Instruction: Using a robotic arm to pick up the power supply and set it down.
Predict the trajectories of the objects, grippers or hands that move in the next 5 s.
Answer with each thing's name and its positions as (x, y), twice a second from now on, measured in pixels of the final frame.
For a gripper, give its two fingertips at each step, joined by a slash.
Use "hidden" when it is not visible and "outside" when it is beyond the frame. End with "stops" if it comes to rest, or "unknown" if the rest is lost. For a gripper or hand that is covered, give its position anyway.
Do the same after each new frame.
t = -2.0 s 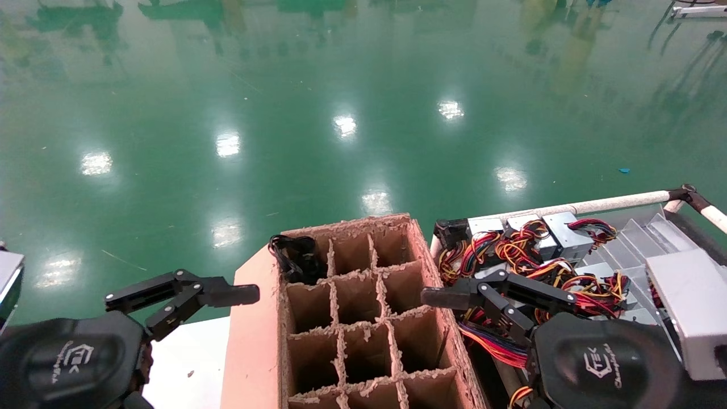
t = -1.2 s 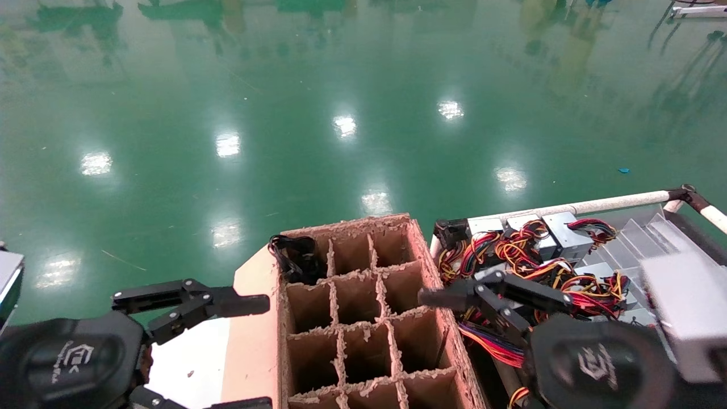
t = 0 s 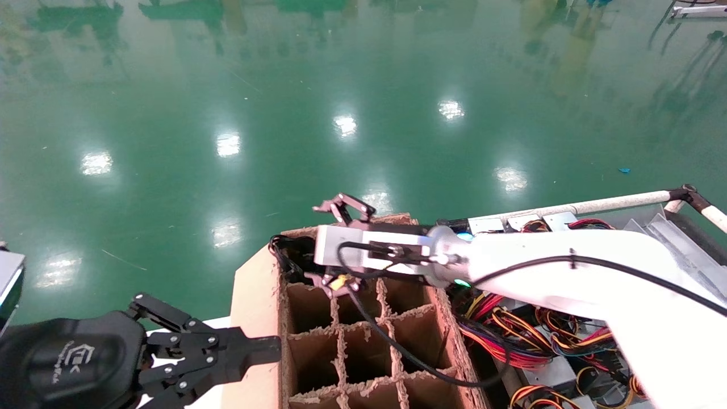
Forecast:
left gripper: (279, 343)/(281, 354) (279, 337)/(281, 360) (279, 332)/(282, 366) (274, 321)/(276, 378) (267, 309)/(268, 392) (260, 297)/(261, 406) stops
right gripper: (315, 208)/(304, 274) (297, 214)/(292, 275) (278, 220)/(280, 277) (280, 226)/(281, 278) (286, 232)/(285, 278) (293, 239)/(290, 278) (292, 236)/(288, 275) (282, 239)/(286, 271) (276, 240)/(287, 274) (275, 244)/(284, 266) (278, 248)/(282, 259)

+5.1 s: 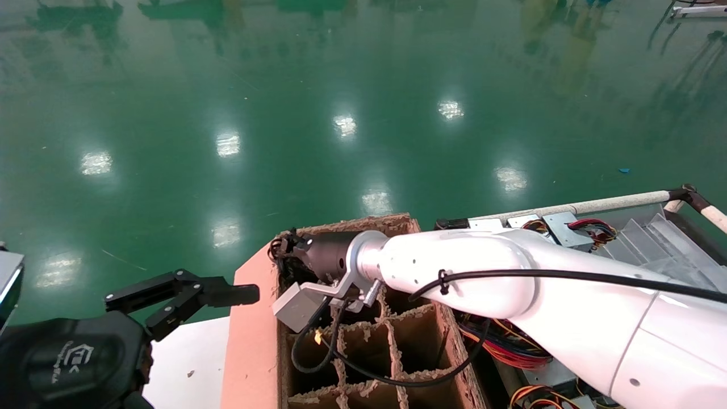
gray power supply with black cables: (302, 269) (305, 266) (308, 262) (331, 208) (477, 176) (599, 233) (721, 290) (714, 332) (707, 352) (706, 358) (705, 364)
right gripper: (278, 249)/(282, 258) (293, 223)/(296, 231) (308, 197)/(310, 204) (356, 100)/(358, 109) (487, 25)/(490, 36) outside outside outside outside outside outside

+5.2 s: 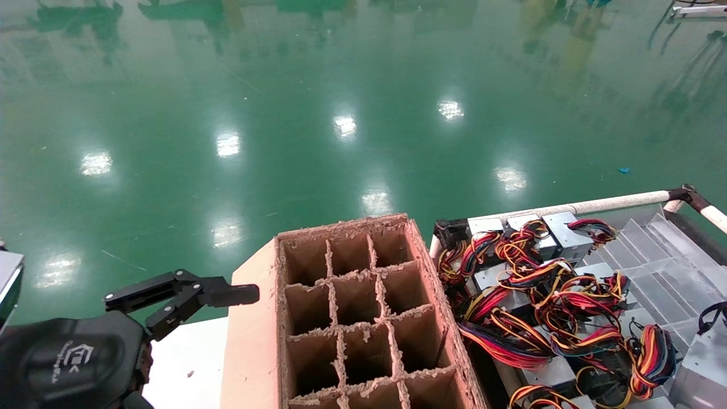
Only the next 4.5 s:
gray power supply with black cables: (704, 366) (705, 380) hidden hidden hidden hidden hidden hidden (713, 396) (701, 394)

